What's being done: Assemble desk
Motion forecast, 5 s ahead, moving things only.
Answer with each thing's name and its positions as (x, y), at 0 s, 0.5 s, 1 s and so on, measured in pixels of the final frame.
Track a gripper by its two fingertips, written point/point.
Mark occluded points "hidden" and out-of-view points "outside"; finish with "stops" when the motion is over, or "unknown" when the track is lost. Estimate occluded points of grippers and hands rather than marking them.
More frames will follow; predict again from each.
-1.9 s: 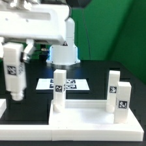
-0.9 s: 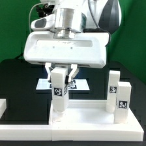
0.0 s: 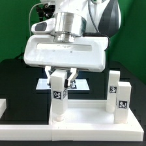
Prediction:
white desk leg: (59, 95) (58, 100) (58, 100) (59, 100) (59, 100) (60, 100) (60, 100) stops
gripper: (53, 86)/(65, 87) (53, 91)/(64, 93) (52, 92)/(64, 93) (46, 91)/(70, 94) (45, 91)/(71, 94) (43, 79)/(68, 80) (44, 84)/(67, 86) (45, 87)/(68, 90) (51, 87)/(60, 89) (56, 86)/(54, 89) (57, 84)/(56, 90)

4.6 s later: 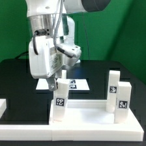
white desk leg: (61, 100) (61, 100) (61, 100) (60, 100) (60, 101) (60, 101) (60, 101) (60, 101) (59, 101) stops
gripper: (57, 86)/(54, 89) (57, 83)/(60, 89) (52, 83)/(69, 90) (52, 86)/(73, 89) (56, 87)/(64, 89) (61, 87)/(60, 90) (60, 86)/(63, 93) (54, 87)/(70, 92) (50, 89)/(72, 91) (54, 89)/(64, 91) (59, 89)/(60, 93)

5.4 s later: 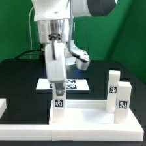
gripper: (60, 89)/(60, 93) (54, 89)/(70, 95) (46, 90)/(72, 91) (50, 90)/(68, 91) (54, 89)/(61, 92) (62, 89)/(60, 93) (61, 89)/(58, 93) (57, 88)/(64, 95) (49, 90)/(73, 94) (54, 91)/(65, 93) (56, 90)/(60, 94)

